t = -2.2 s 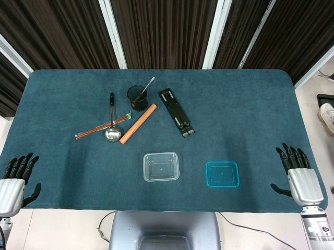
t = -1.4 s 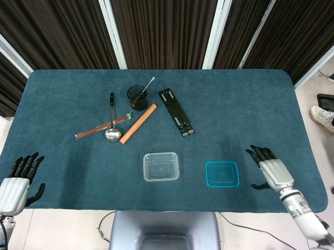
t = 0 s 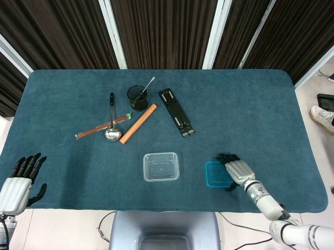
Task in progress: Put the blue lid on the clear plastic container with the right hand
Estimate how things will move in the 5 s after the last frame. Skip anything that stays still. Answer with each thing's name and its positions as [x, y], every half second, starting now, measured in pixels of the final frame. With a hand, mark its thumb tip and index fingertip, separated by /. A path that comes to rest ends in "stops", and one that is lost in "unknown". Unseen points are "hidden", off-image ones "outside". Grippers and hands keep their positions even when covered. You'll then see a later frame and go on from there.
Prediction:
blue plastic lid: [222, 174] [222, 174] [222, 174] [221, 173] [219, 169] [201, 167] [181, 164] [169, 163] [163, 165] stops
right robot hand: [226, 190]/[216, 158] [224, 189]/[215, 158] [224, 189]/[214, 158] [223, 188]/[214, 158] [221, 186]/[213, 155] [206, 183]/[195, 151] [187, 180]/[174, 148] [173, 179]/[163, 147] [168, 181]/[158, 149] [165, 181]/[155, 149] [164, 180]/[155, 149]

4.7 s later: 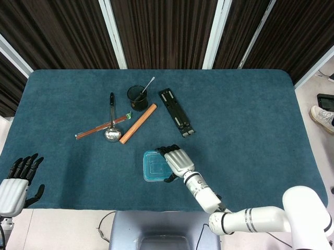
right robot hand: [164, 180]/[155, 149] [164, 180]/[156, 149] [164, 183]/[154, 152] [163, 182]/[154, 152] [163, 182]/[154, 152] [165, 182]/[155, 152] [166, 183]/[156, 153] [167, 183]/[156, 153] [168, 184]/[157, 153] [170, 183]/[158, 153] [173, 184]/[159, 153]

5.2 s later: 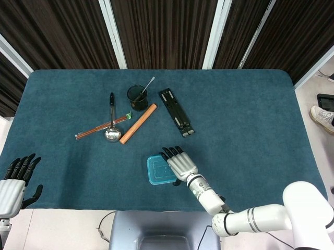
right robot hand: [174, 184]/[160, 153] [178, 180]/[165, 151] [179, 176]/[167, 151] [179, 176]/[168, 152] [180, 177]/[169, 153] [177, 176]/[167, 153] [170, 178]/[159, 154] [165, 179]/[154, 156] [162, 180]/[151, 157] stops

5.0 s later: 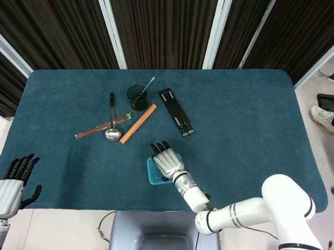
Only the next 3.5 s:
left robot hand: [40, 186]/[39, 158] [40, 186]/[39, 158] [40, 185]/[38, 158] [39, 185]/[38, 158] [39, 185]/[37, 157] [37, 185]/[35, 157] [35, 184]/[32, 157] [37, 184]/[36, 157]
right robot hand: [162, 179]/[152, 157] [162, 179]/[152, 157] [162, 179]/[152, 157] [162, 179]/[152, 157] [162, 179]/[152, 157] [185, 179]/[177, 152] [224, 180]/[217, 144] [263, 186]/[268, 150]

